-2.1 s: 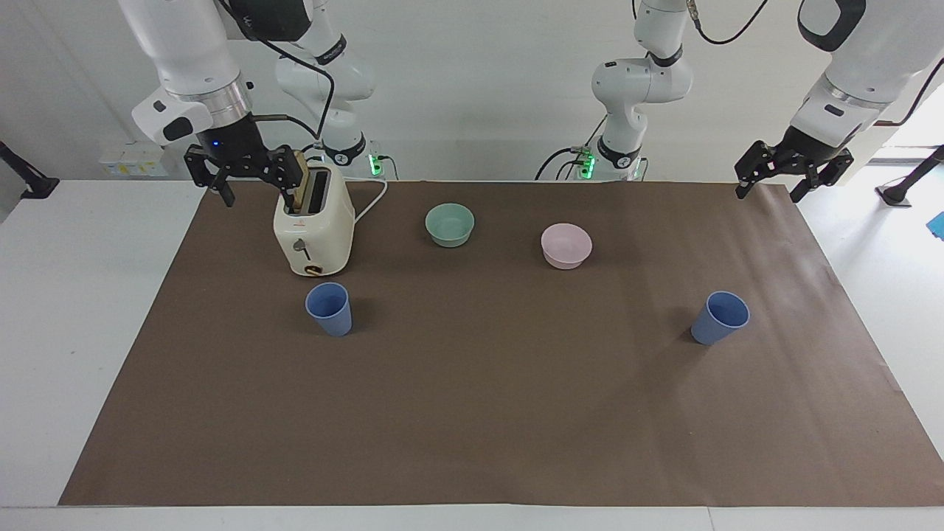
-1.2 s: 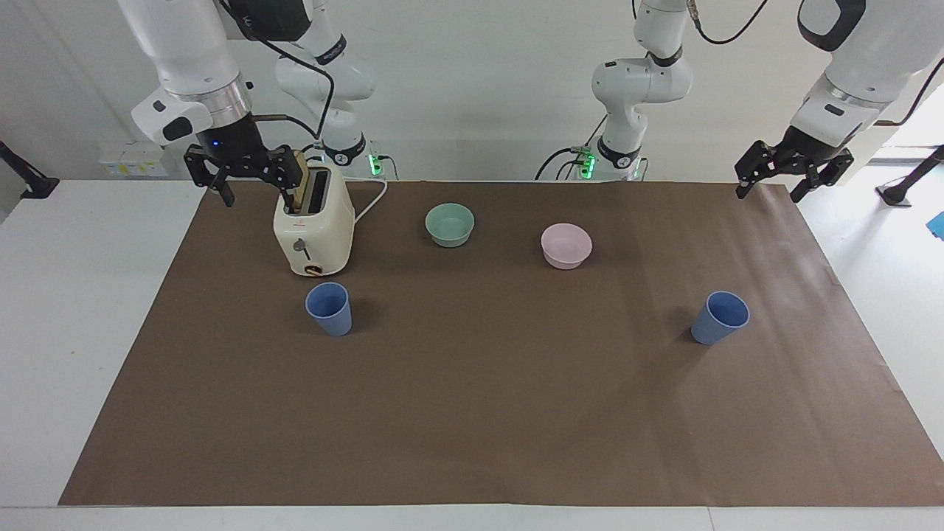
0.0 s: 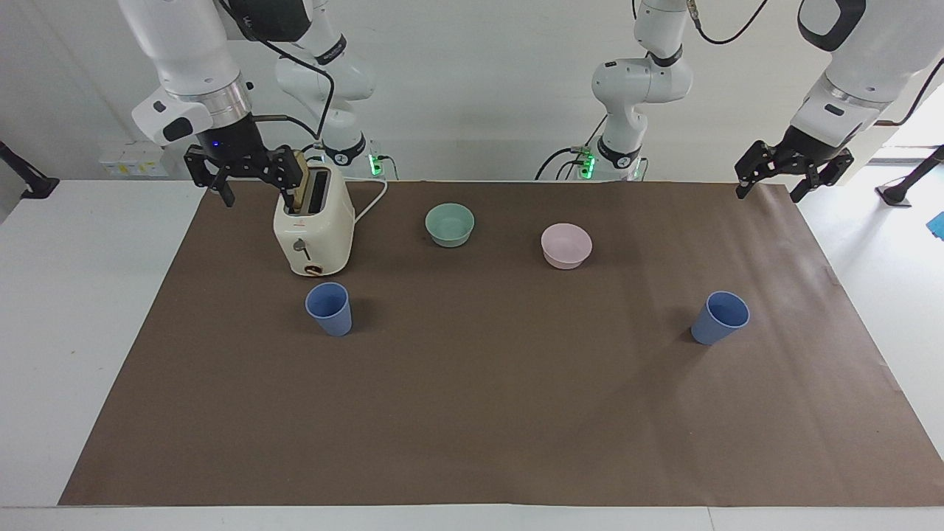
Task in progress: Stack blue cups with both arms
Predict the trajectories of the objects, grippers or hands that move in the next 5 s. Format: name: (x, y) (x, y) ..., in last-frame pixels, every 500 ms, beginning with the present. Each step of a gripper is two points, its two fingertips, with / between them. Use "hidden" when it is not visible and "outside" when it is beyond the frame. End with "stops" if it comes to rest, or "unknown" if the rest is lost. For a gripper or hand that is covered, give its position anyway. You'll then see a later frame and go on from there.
blue cup: (720, 319) (720, 319) (720, 319) (720, 319) (720, 319) (720, 319) (720, 319) (720, 319) (719, 319) (707, 311) (618, 302)
robot's left gripper: (744, 194)/(795, 197) (744, 195)/(795, 198) (747, 199)/(799, 202) (742, 231)/(791, 233) (745, 274)/(792, 274) (743, 308)/(789, 306) (735, 313)/(778, 312) (733, 316)/(768, 315) (741, 316)/(747, 316) (739, 307)/(741, 307) (640, 300)/(643, 300)

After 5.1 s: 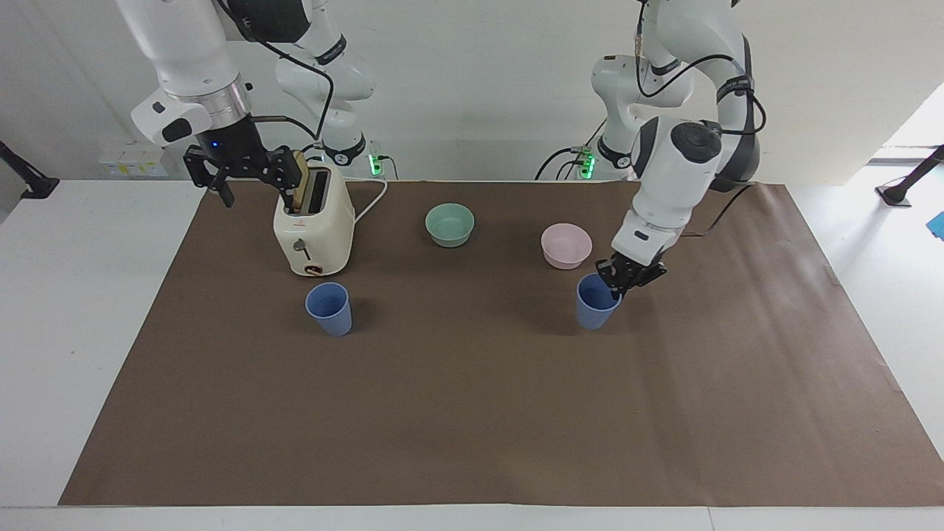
blue cup: (596, 301) (529, 298) (521, 301) stops
blue cup: (329, 308) (329, 308) (329, 308) (329, 308) (329, 308) (330, 308) (330, 308) (355, 305) (441, 276) (507, 255) (527, 270)
robot's left gripper: (619, 298)/(621, 298) (545, 295)/(547, 295) (528, 297)/(546, 295) (561, 276)/(602, 274) (661, 240)/(708, 240) (723, 218)/(773, 219) (726, 202)/(776, 204) (727, 196)/(777, 198) stops
robot's right gripper: (233, 203)/(288, 204) (226, 203)/(280, 205) (231, 226)/(285, 227) (258, 265)/(307, 265) (276, 296)/(321, 294) (292, 304)/(330, 302) (310, 307)/(315, 307) (333, 302)/(335, 302) (421, 268)/(423, 268) (487, 247)/(489, 247) (506, 264)/(508, 264)

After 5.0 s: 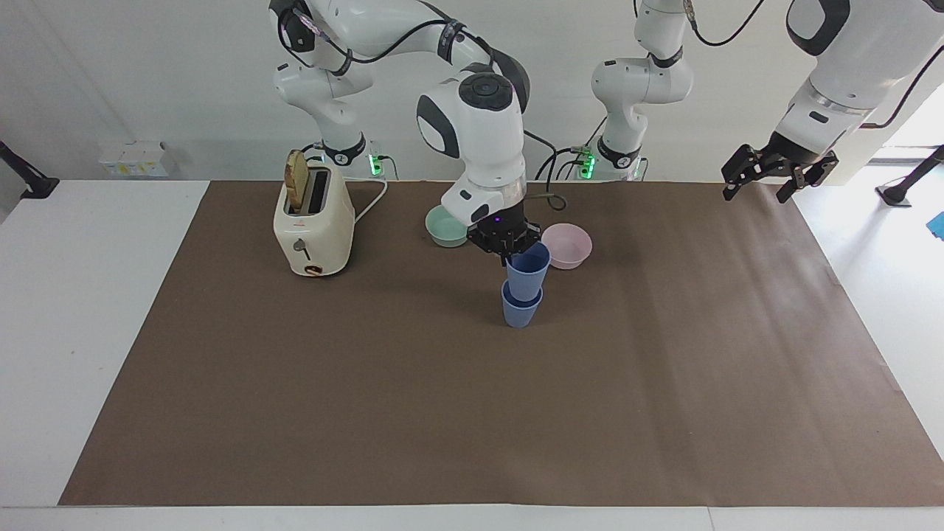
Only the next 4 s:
blue cup: (527, 270) (526, 273) (524, 284) (522, 292) stops
robot's right gripper: (505, 264)/(507, 264) (505, 267)/(507, 267) (501, 278)/(503, 278) (502, 284)/(507, 284) (484, 280)/(523, 282) (398, 266)/(447, 272) (322, 238)/(375, 244) (253, 206)/(310, 209) (254, 217)/(308, 217)

